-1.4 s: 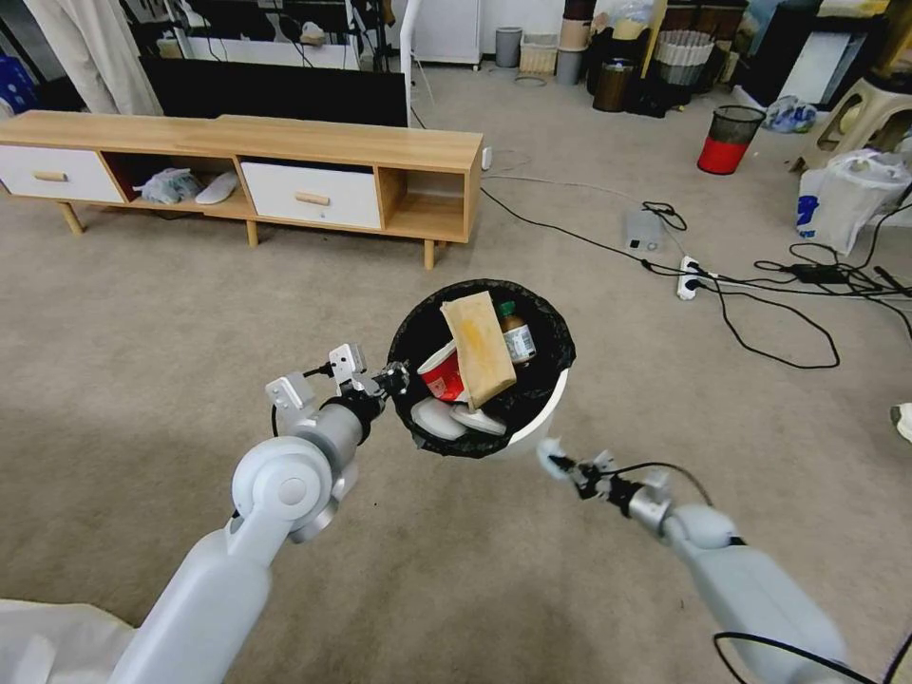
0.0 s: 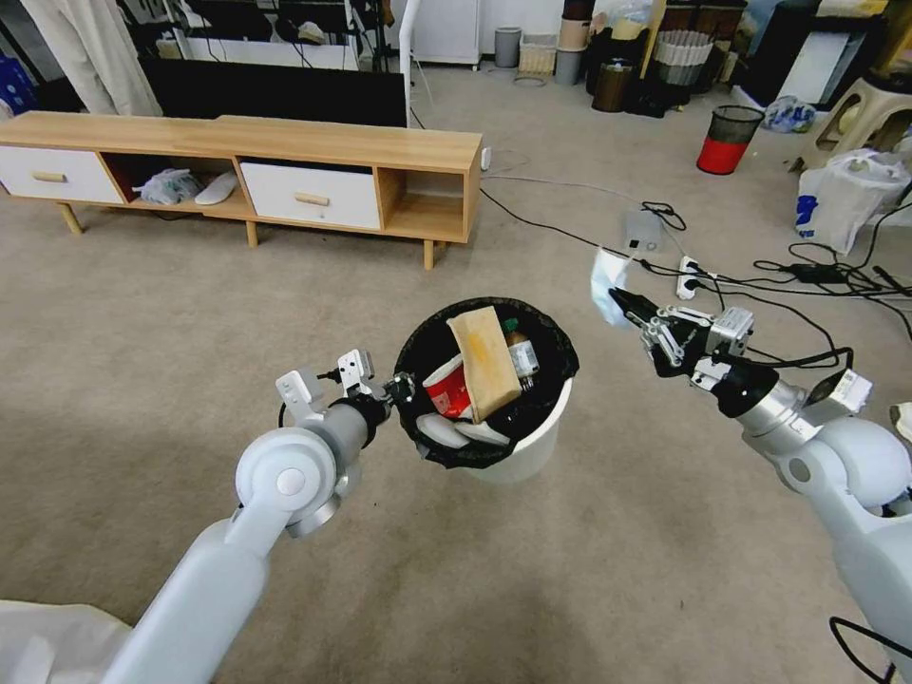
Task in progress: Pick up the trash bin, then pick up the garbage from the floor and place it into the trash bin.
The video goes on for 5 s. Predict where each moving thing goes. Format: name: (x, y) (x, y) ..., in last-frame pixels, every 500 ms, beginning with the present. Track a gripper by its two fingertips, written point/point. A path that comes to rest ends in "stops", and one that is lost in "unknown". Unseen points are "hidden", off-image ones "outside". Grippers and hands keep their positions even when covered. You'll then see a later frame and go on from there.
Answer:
white trash bin with black liner: (486, 389) (516, 406) (522, 404) (529, 402) (526, 400) (520, 400) (509, 400) (496, 396) (487, 391) (479, 386) (472, 382)
light blue face mask: (610, 286) (561, 305) (554, 336) (547, 367) (523, 382) (519, 382) (504, 381) (495, 377) (487, 373) (478, 370) (470, 366)
robot's left gripper: (416, 373)/(417, 372) (441, 384)/(443, 384) (459, 381)/(461, 380) (457, 381)/(459, 380) (457, 380)/(458, 380) (451, 381)/(453, 381) (437, 382)/(438, 382) (425, 379)/(426, 378) (423, 378)/(424, 377) (415, 373)/(416, 373) (402, 369)/(404, 369)
robot's right gripper: (620, 292)/(620, 292) (574, 309)/(574, 309) (560, 347)/(560, 347) (553, 376)/(553, 376) (559, 356)/(547, 376) (571, 340)/(539, 391) (583, 317)/(545, 375) (630, 258)/(577, 304) (721, 309)/(652, 302) (746, 358)/(676, 345) (767, 391)/(697, 381)

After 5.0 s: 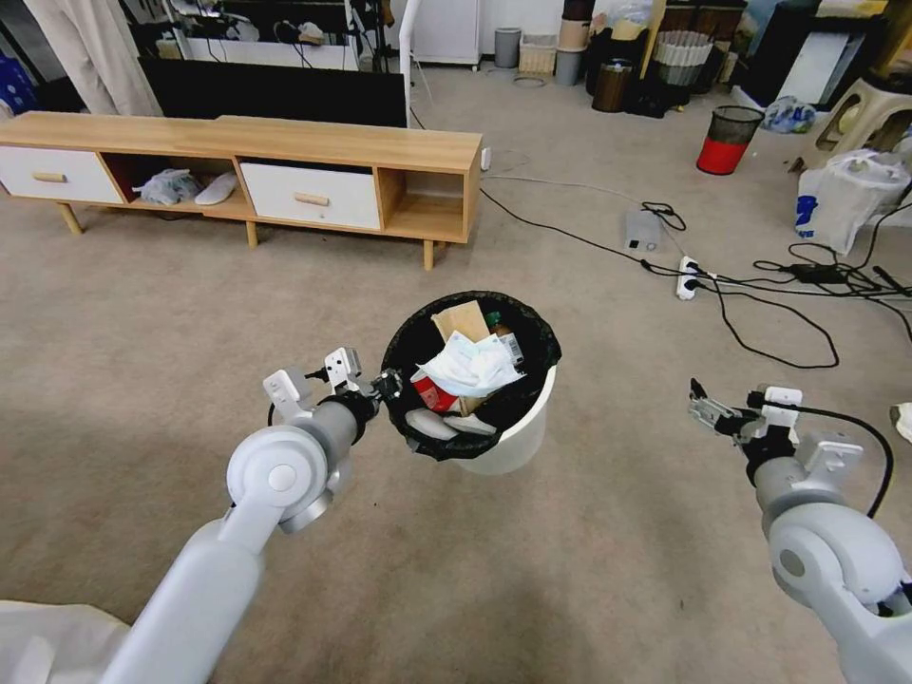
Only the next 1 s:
robot's right gripper: (767, 391)/(697, 381) (808, 408)/(733, 400) (797, 426)/(724, 414)

